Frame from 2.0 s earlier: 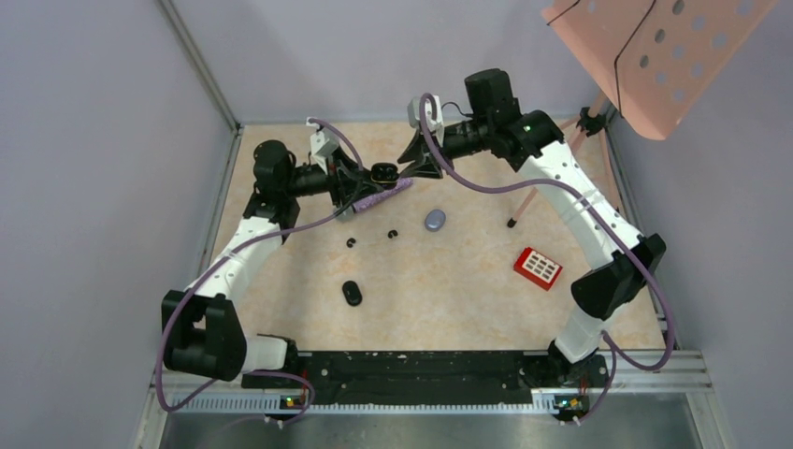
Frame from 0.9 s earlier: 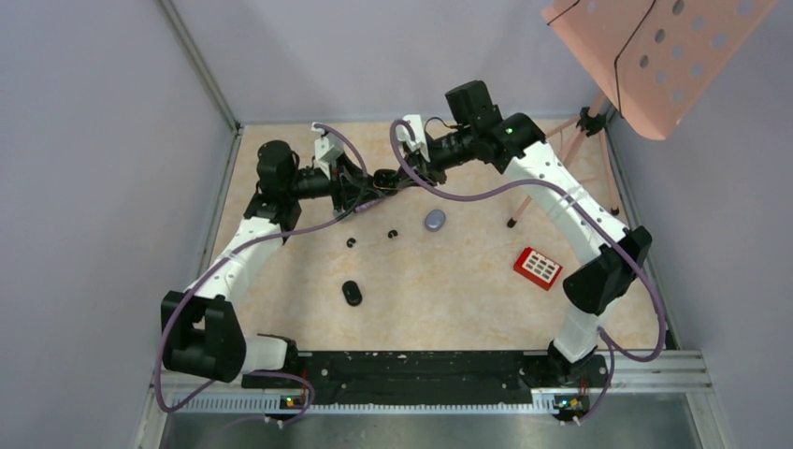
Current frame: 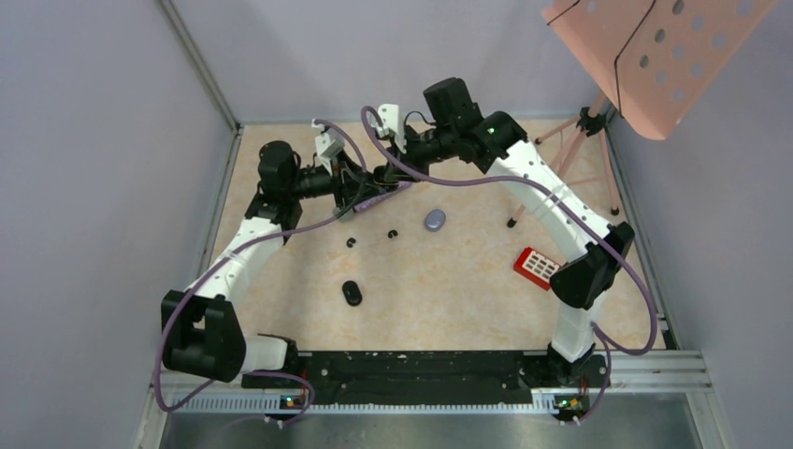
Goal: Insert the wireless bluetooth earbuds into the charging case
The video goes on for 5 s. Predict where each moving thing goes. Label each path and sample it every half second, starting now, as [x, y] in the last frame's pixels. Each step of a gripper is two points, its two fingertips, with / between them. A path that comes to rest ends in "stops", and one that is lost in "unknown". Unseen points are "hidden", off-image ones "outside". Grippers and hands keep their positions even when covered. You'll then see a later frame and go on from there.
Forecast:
black rounded-square charging case: [384, 176] [385, 182] [392, 185] [407, 187] [432, 196] [459, 223] [463, 226] [463, 226] hidden [463, 226] [463, 226]
robot's left gripper: [384, 182]/[386, 189] [385, 182]/[387, 190] [386, 184]/[388, 192] [388, 184]/[390, 191] [367, 177]/[382, 189] [341, 188]/[364, 191] [334, 214]/[355, 218] [335, 256]/[343, 280] [299, 238]/[319, 239] [263, 238]/[282, 223] [260, 239]/[277, 222]
robot's right gripper: [383, 179]/[384, 174] [390, 180]/[392, 154] [402, 194]/[402, 162] [393, 190]/[392, 185] [440, 202]/[441, 199] [465, 237]/[467, 235] [466, 227]/[473, 219] [457, 204]/[466, 187] [391, 258]/[399, 241] [351, 297]/[370, 274] [343, 302]/[358, 285]

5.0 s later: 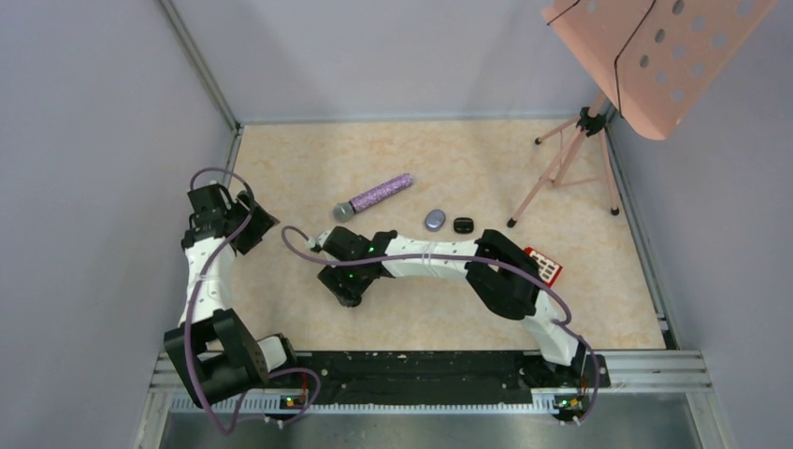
black oval charging case: [352, 293] hidden hidden hidden hidden hidden hidden [401, 189] [403, 189] [400, 183] [400, 181]
robot's left gripper: [261, 239]/[277, 222] [268, 240]/[283, 223] [283, 228]/[297, 214] [355, 158]/[367, 164] [388, 166]/[396, 173] [399, 167]/[403, 171] [400, 169]/[402, 174] [394, 184]/[395, 192] [397, 184]/[398, 192] stops
robot's right gripper: [343, 302]/[358, 284] [351, 295]/[362, 282] [381, 291]/[385, 278] [403, 184]/[407, 168] [403, 177]/[407, 161] [404, 175]/[408, 159] [411, 181]/[422, 139] [415, 191]/[417, 167] [413, 195]/[413, 178] [412, 192]/[411, 185] [412, 189]/[412, 183]

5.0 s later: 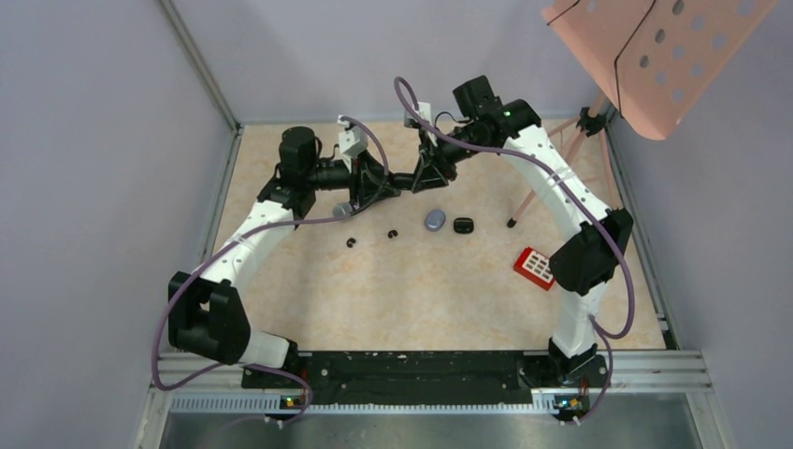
black oval charging case: [400, 181] [399, 181] [399, 181] [398, 182] [401, 181] [404, 180] [397, 176] [346, 163] [321, 162] [313, 162] [312, 162]
robot's left gripper: [398, 179]/[401, 192] [399, 179]/[402, 191] [400, 182]/[402, 192] [401, 184]/[403, 192] [401, 184]/[402, 192] [401, 184]/[403, 193] [400, 184]/[402, 192] [349, 173]/[354, 177] [318, 172]/[324, 174] stops
robot's right gripper: [412, 189]/[412, 183] [408, 189]/[408, 182] [408, 188]/[408, 181] [407, 192]/[408, 176] [405, 182]/[407, 169] [405, 171]/[410, 159] [406, 160]/[411, 147] [422, 187]/[425, 180] [397, 226]/[399, 219] stops

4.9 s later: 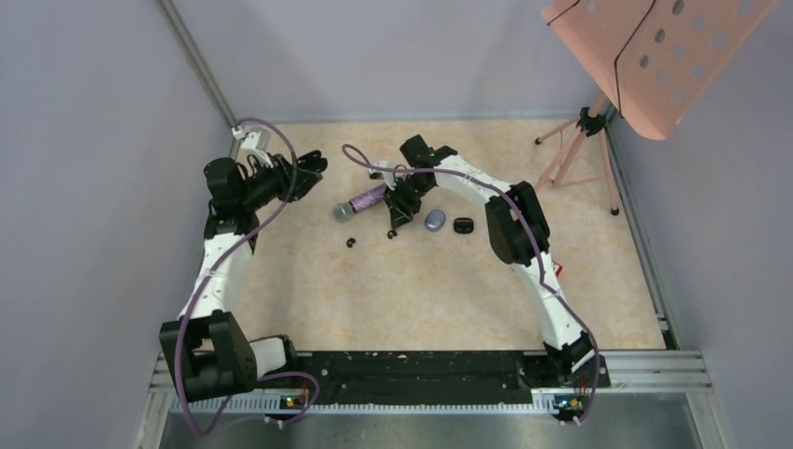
black oval charging case: [312, 162] [312, 163] [311, 165] [311, 166] [311, 166] [311, 167] [311, 167] [313, 165] [350, 156] [367, 155] [373, 158]
small black earbud: [392, 233] [390, 235] [390, 236] [389, 236] [389, 234] [389, 235] [390, 237] [392, 238] [390, 139] [378, 137] hidden
robot's left gripper: [314, 174]/[320, 174] [314, 174]/[320, 175] [313, 176]/[319, 176] [313, 177]/[319, 177] [313, 178]/[319, 178] [313, 179]/[319, 179] [312, 179]/[319, 179] [315, 176]/[321, 177] [352, 167]/[357, 171] [370, 162]/[374, 168] [374, 164]/[377, 171]
robot's right gripper: [392, 228]/[395, 221] [391, 231]/[393, 223] [390, 231]/[391, 223] [387, 238]/[387, 229] [384, 233]/[384, 225] [385, 230]/[385, 222] [390, 237]/[390, 231] [392, 235]/[391, 234] [392, 132]/[392, 131] [373, 131]/[373, 131] [368, 138]/[369, 136]

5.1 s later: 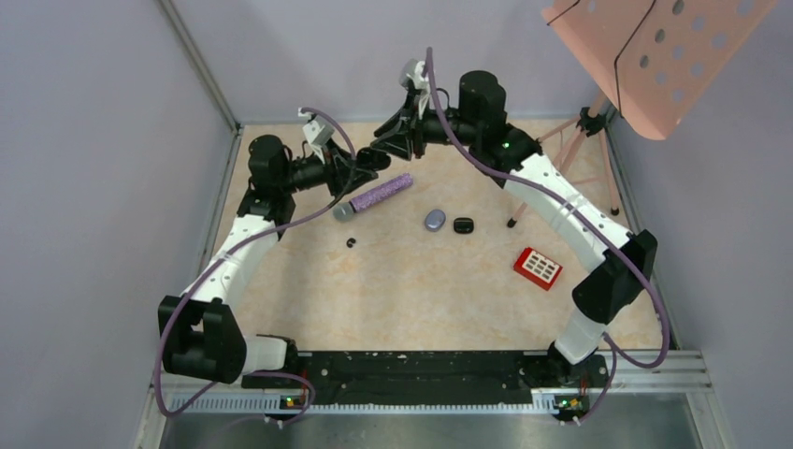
black oval charging case: [373, 159] [378, 171] stops
robot's left gripper: [374, 166]/[378, 173] [375, 178]/[378, 186] stops
robot's right gripper: [371, 143]/[374, 134] [394, 161]/[394, 153] [387, 176]/[385, 165] [382, 178]/[381, 170] [381, 173]/[381, 170] [381, 174]/[380, 168] [383, 178]/[382, 172] [374, 165]/[373, 164] [371, 170]/[371, 169] stops

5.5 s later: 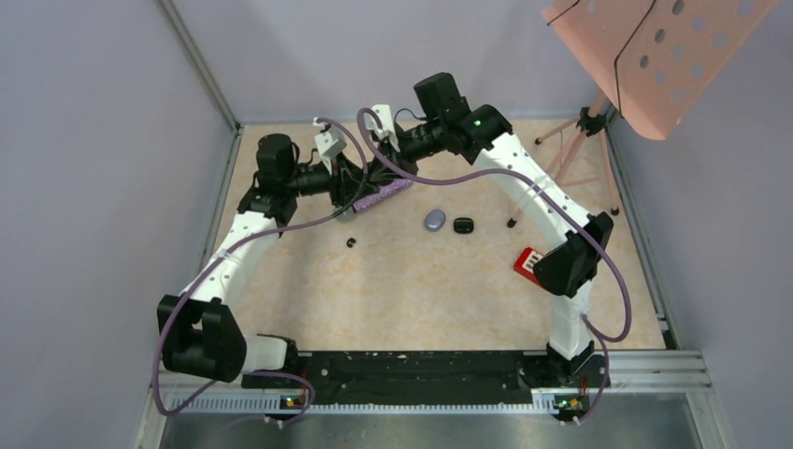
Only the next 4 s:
robot's right gripper: [369, 178]/[368, 173] [375, 162]/[374, 148] [375, 172]/[375, 148] [377, 169]/[378, 146] [376, 167]/[379, 147] [378, 167]/[381, 144] [375, 175]/[375, 149] stops

